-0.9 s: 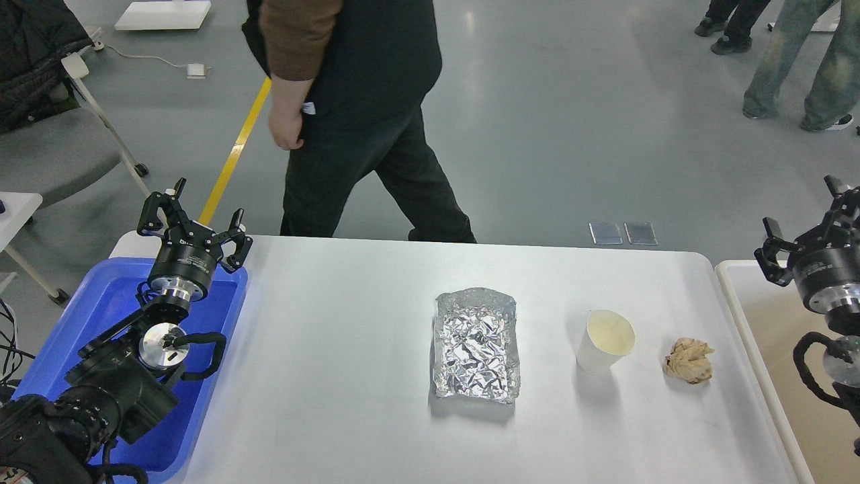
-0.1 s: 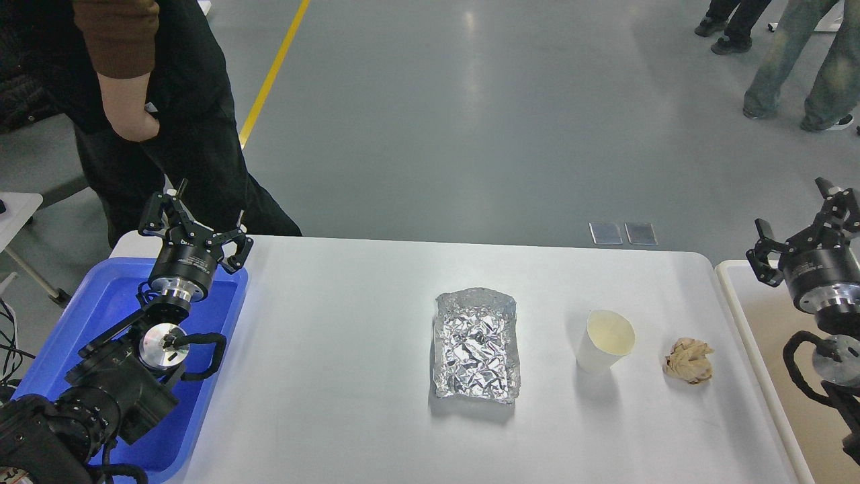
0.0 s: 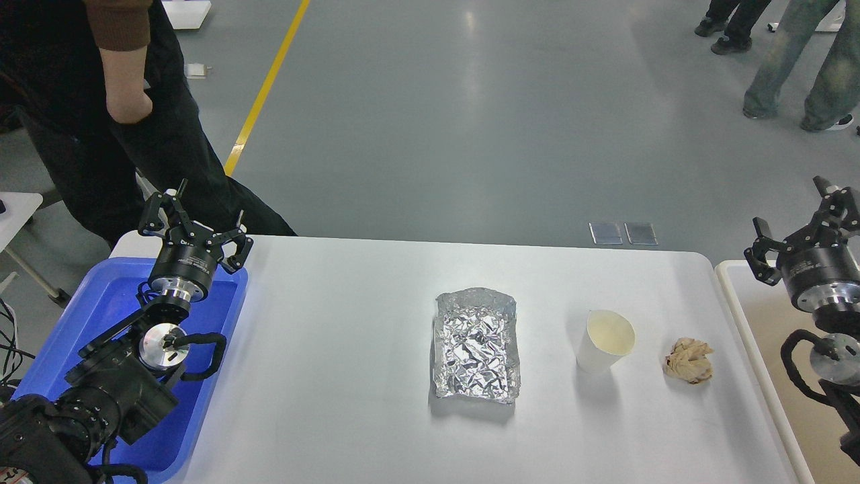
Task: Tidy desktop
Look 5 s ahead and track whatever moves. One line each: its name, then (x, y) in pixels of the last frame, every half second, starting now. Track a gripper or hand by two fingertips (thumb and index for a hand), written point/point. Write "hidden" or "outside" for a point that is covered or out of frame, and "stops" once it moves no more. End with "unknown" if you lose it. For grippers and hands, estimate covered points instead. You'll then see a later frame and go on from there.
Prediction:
white paper cup: (606, 342) (606, 342) (606, 342) (606, 342) (606, 342) (606, 342) (606, 342) (609, 342) (610, 339) (594, 304) (610, 216)
human hand on the left: outside (39, 153)/(44, 165) (48, 159)/(52, 171) (43, 148)/(47, 159) (39, 137)/(42, 148) (46, 146)/(51, 156) stops
human hand on the right: (120, 120)/(145, 114) (71, 141)/(86, 149) (46, 154)/(58, 166) (41, 148)/(51, 160) (35, 143)/(45, 155) (42, 151)/(53, 164) stops
robot's right gripper: (835, 180)/(775, 216) (832, 172)/(772, 209) (787, 142)/(749, 189) (679, 153)/(705, 186) (604, 234)/(644, 239) (592, 298)/(634, 297) (606, 317)/(644, 316) (617, 323)/(631, 323) (620, 323)/(620, 323) (606, 295)/(606, 295) (626, 202)/(626, 202)

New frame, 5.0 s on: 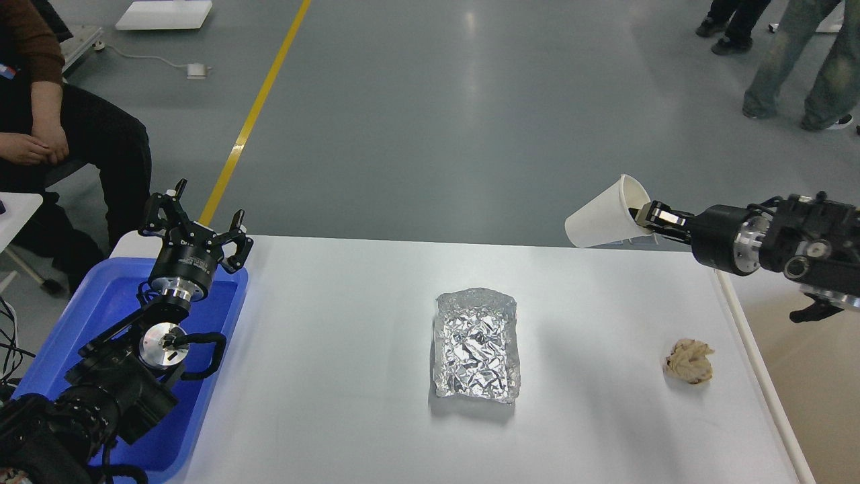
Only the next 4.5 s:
white paper cup: (610, 214) (709, 128) (843, 146) hidden hidden (853, 354) hidden hidden hidden hidden
robot's right gripper: (627, 200)/(627, 200) (737, 121)/(737, 121) outside outside outside outside outside outside outside outside

